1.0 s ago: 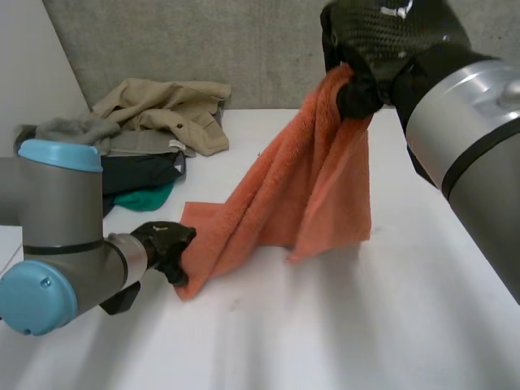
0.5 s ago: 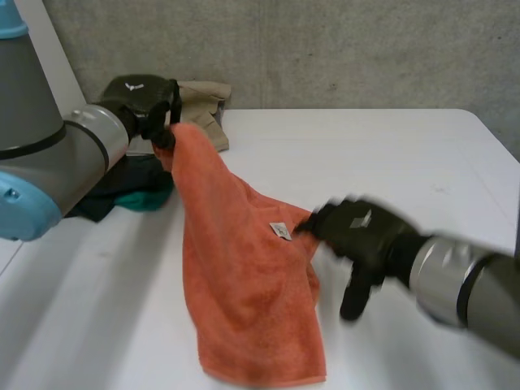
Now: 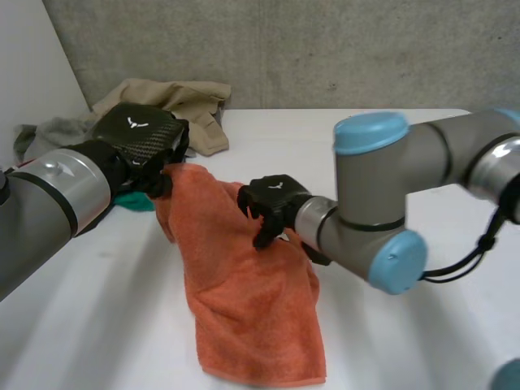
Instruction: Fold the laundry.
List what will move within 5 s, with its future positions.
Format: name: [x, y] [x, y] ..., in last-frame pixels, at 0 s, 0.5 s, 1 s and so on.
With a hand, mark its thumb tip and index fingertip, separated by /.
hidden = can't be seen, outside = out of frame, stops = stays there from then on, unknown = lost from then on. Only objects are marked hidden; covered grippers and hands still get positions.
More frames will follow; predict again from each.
orange towel: [246, 280] [236, 118] [283, 219] [276, 230] [280, 230] [218, 97] [207, 154] [197, 148] [279, 114] [304, 207] [302, 204]
left robot hand: [165, 191]/[176, 167] [146, 67]/[147, 49] [222, 262]/[241, 218] [158, 249]/[191, 185] [185, 237]/[205, 207] outside [99, 62]/[103, 37] [83, 41]/[78, 22] [117, 93]/[120, 73] [147, 172]/[154, 155] [137, 166]/[143, 148]
right robot hand: [258, 245]/[245, 213] [320, 35]/[317, 18] [366, 246]/[351, 226] [373, 243]/[328, 189] [345, 234]/[322, 227] [419, 55]/[402, 12] [338, 166]/[312, 106] [292, 178]/[281, 155] [379, 109]/[367, 73] [380, 220]/[360, 162] [385, 226]/[372, 191]

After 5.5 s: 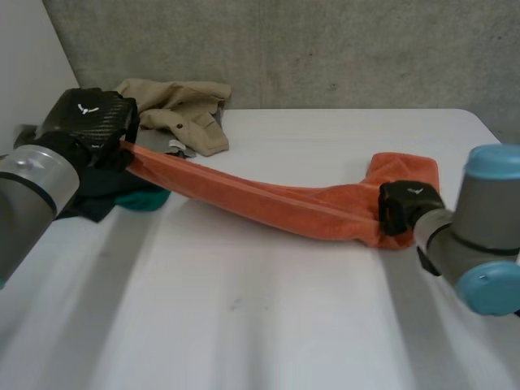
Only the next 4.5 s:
orange towel: [301, 202] [280, 229] [276, 232] [279, 216] [283, 102] [292, 93] [292, 178] [298, 212] [293, 163] [272, 12]
left robot hand: [128, 160]/[132, 142] [129, 184]/[135, 163] [132, 184]/[138, 163] [138, 164]/[143, 145] [121, 68]/[126, 49] [120, 103]/[124, 86] [139, 180]/[143, 163] [125, 220]/[144, 196] [109, 276]/[149, 245] outside
right robot hand: [390, 232]/[383, 221] [377, 224]/[366, 200] [391, 204]/[381, 167] [419, 181]/[412, 163] [458, 85]/[452, 68] [448, 132]/[444, 114] [424, 219]/[424, 203] [454, 244]/[448, 230] [487, 283]/[468, 268] outside

